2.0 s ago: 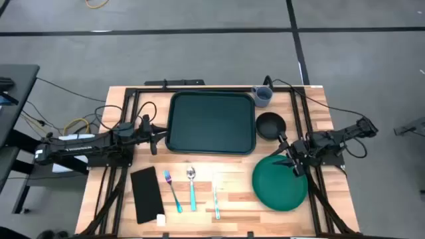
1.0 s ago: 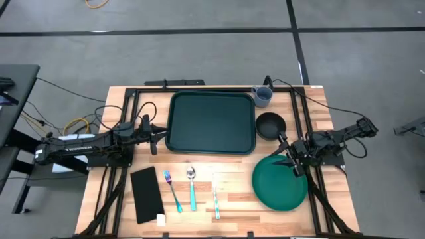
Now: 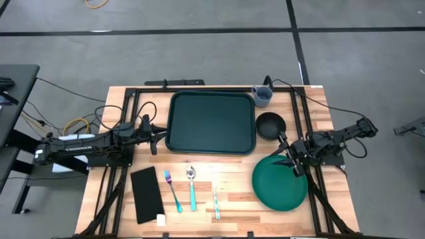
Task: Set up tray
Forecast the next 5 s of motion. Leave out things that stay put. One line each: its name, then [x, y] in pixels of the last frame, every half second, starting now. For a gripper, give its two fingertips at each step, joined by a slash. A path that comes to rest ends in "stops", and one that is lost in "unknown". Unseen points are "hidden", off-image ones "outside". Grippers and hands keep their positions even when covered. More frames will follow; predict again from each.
robot's right gripper: [272, 163]/[269, 157] [272, 163]/[269, 157] [280, 158]/[276, 153] [287, 127]/[283, 125] [280, 105]/[281, 102] [260, 86]/[266, 83] [256, 94]/[261, 90] [255, 107]/[259, 104] [254, 95]/[259, 91] [255, 98]/[259, 95] [254, 101]/[258, 98]

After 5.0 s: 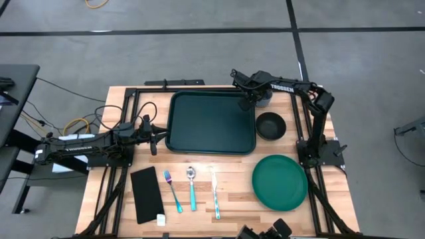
blue-grey mug: [262, 96] [262, 96] [256, 94] [243, 94] [243, 97] stops
robot's right gripper: [254, 101]/[258, 98] [257, 98]/[257, 98] [250, 98]/[251, 98] [238, 97]/[238, 96] [236, 97]/[236, 97] [234, 100]/[234, 100] [235, 100]/[236, 100] [236, 95]/[238, 94] [253, 120]/[254, 119] [257, 166]/[259, 165] [253, 198]/[258, 195]

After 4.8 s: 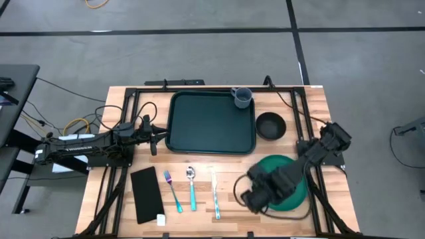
green plate: [280, 183] [280, 183] [280, 181] [280, 179] [268, 171] [250, 159] [231, 147] [228, 134] [228, 125] stops
robot's right gripper: [259, 189]/[261, 187] [250, 198]/[258, 191] [251, 196]/[257, 190] [256, 192]/[258, 189] [255, 195]/[255, 195] [239, 192]/[239, 192] [229, 177]/[229, 177] [221, 153]/[221, 153] [219, 144]/[219, 144] stops

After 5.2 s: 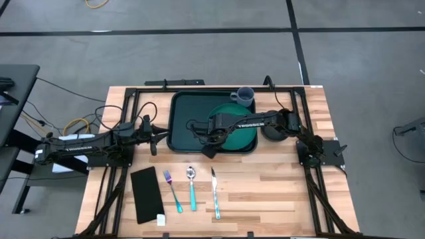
robot's right gripper: [217, 144]/[218, 143] [206, 143]/[209, 139] [205, 147]/[207, 142] [224, 139]/[226, 133] [248, 131]/[252, 127] [266, 134]/[270, 131] [263, 137]/[266, 133] [262, 136]/[265, 132] [267, 139]/[271, 136] [268, 141]/[271, 138] [268, 141]/[269, 141]

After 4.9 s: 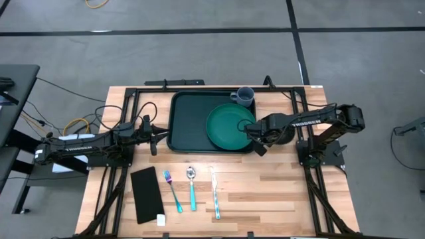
black bowl: [280, 130] [277, 127] [257, 121] [241, 123] [233, 123] [231, 120] stops
robot's right gripper: [268, 141]/[269, 141] [265, 136]/[265, 136] [251, 131]/[251, 131] [244, 141]/[244, 141] [234, 140]/[234, 140] [232, 138]/[232, 137] [231, 134]/[231, 131] [230, 139]/[231, 132] [218, 135]/[219, 127] [240, 137]/[238, 131] [272, 153]/[268, 147]

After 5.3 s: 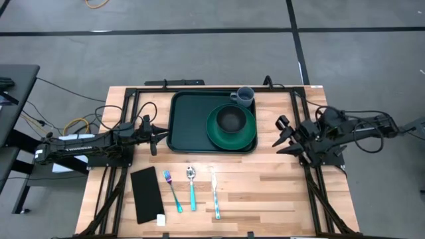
robot's left gripper: [169, 130]/[170, 133] [169, 130]/[170, 133] [169, 130]/[170, 133] [170, 133]/[171, 135] [170, 136]/[170, 137] [157, 151]/[158, 152] [144, 160]/[146, 163] [144, 165]/[146, 171] [147, 170]/[148, 175] [148, 170]/[149, 175] [148, 169]/[148, 169]
robot's right gripper: [277, 152]/[274, 146] [271, 145]/[269, 140] [267, 138]/[266, 134] [269, 118]/[268, 115] [266, 118]/[266, 116] [258, 124]/[258, 122] stops

